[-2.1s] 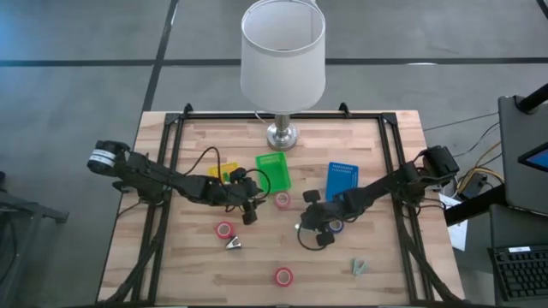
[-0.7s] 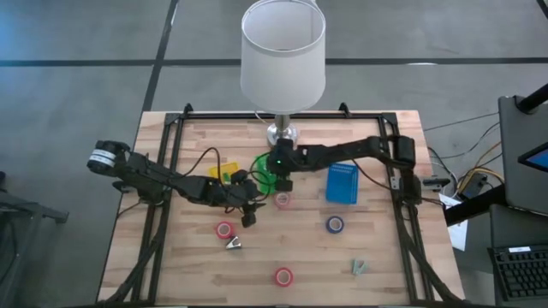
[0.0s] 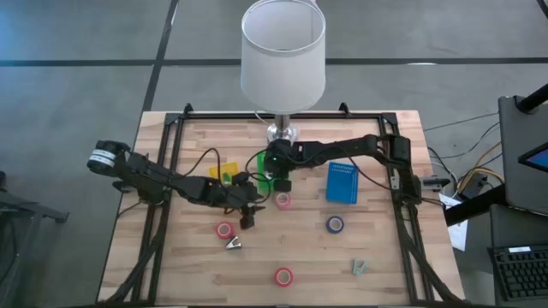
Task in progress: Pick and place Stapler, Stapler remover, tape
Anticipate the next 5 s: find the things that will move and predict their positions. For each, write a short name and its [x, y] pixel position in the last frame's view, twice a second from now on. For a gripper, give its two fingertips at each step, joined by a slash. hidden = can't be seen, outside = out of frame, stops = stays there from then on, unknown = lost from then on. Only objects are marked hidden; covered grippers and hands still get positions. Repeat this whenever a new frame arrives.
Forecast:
robot's left gripper: [263, 198]/[265, 206] [261, 214]/[262, 223] [239, 232]/[242, 241] [235, 234]/[237, 242] [237, 237]/[238, 245] [249, 230]/[249, 232] [277, 183]/[277, 185] [278, 169]/[279, 171] [279, 157]/[280, 159] [274, 156]/[275, 159] [273, 156]/[276, 162]
robot's right gripper: [272, 172]/[272, 166] [283, 187]/[283, 182] [299, 214]/[298, 210] [304, 215]/[304, 211] [308, 219]/[306, 215] [326, 221]/[325, 218] stops

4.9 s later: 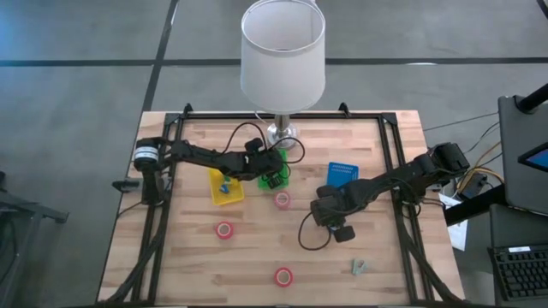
robot's left gripper: [273, 155]/[276, 161] [274, 159]/[278, 165] [278, 181]/[280, 189] [277, 188]/[278, 196] stops
robot's right gripper: [327, 221]/[326, 219] [326, 221]/[325, 219] [326, 221]/[326, 219] [342, 243]/[341, 240] [358, 262]/[356, 258] [356, 264]/[354, 260] [356, 266]/[352, 261] [357, 268]/[351, 260] [357, 267]/[352, 260] [353, 266]/[350, 262] [333, 274]/[332, 272]

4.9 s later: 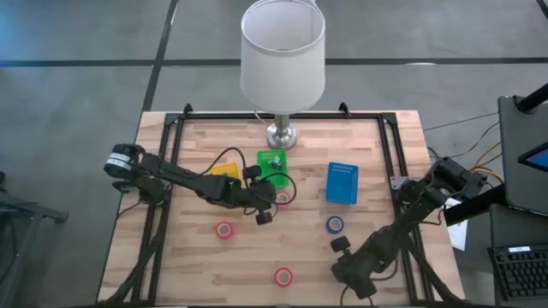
robot's left gripper: [274, 188]/[276, 196] [274, 190]/[276, 198] [274, 190]/[276, 198] [274, 190]/[276, 198] [274, 191]/[275, 198] [274, 191]/[275, 198] [273, 191]/[275, 198] [273, 191]/[275, 198] [270, 191]/[272, 198] [255, 194]/[257, 201] [251, 194]/[253, 201]
robot's right gripper: [340, 275]/[339, 274] [323, 267]/[323, 265] [332, 278]/[329, 271] [337, 276]/[333, 267] [336, 281]/[333, 273] [336, 279]/[335, 275] [341, 277]/[338, 271] [339, 273]/[338, 271] [313, 235]/[312, 232] [281, 178]/[280, 175] [276, 172]/[276, 166]

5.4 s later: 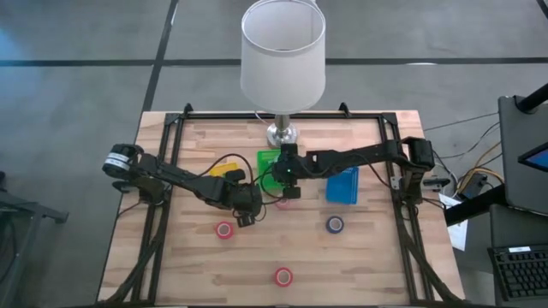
pink tape roll: [282, 200] [282, 200] [282, 200] [282, 200] [283, 200] [287, 200] hidden hidden hidden [345, 178] [345, 178]
robot's right gripper: [277, 176]/[277, 168] [282, 202]/[282, 195] [281, 209]/[281, 201] [282, 210]/[282, 201] [285, 208]/[284, 202] [286, 211]/[286, 210] [315, 211]/[315, 209] [340, 183]/[341, 182] [342, 184]/[345, 179] [328, 195]/[331, 188] [336, 232]/[340, 225]

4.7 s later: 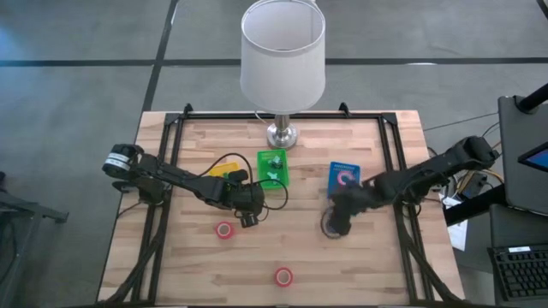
robot's right gripper: [330, 215]/[332, 209] [341, 230]/[346, 223] [337, 224]/[344, 219] [339, 228]/[345, 223] [329, 229]/[330, 228] [345, 192]/[347, 191] [346, 193]/[348, 191] [345, 194]/[348, 189] [342, 196]/[345, 191] [337, 199]/[339, 196] [336, 195]/[338, 192]

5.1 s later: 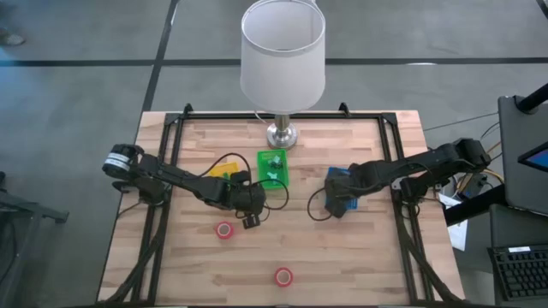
red tape roll: [224, 230] [224, 230] hidden hidden [265, 214] [269, 197] [271, 195] [273, 195] [275, 195] [278, 193] [281, 194]
robot's left gripper: [258, 196]/[260, 203] [228, 215]/[230, 222] [224, 235]/[227, 241] [237, 239]/[238, 244] [266, 220]/[266, 223] [272, 204]/[273, 206] [277, 198]/[278, 200] [277, 199]/[278, 201] [278, 202]/[279, 204] [281, 199]/[282, 201] [286, 199]/[287, 201]
robot's right gripper: [335, 195]/[337, 192] [310, 198]/[312, 192] [304, 203]/[306, 195] [302, 203]/[304, 196] [295, 209]/[296, 203] [279, 204]/[279, 198] [279, 201]/[280, 194] [280, 200]/[282, 190] [289, 199]/[291, 187] [286, 200]/[288, 188] [285, 202]/[287, 190]

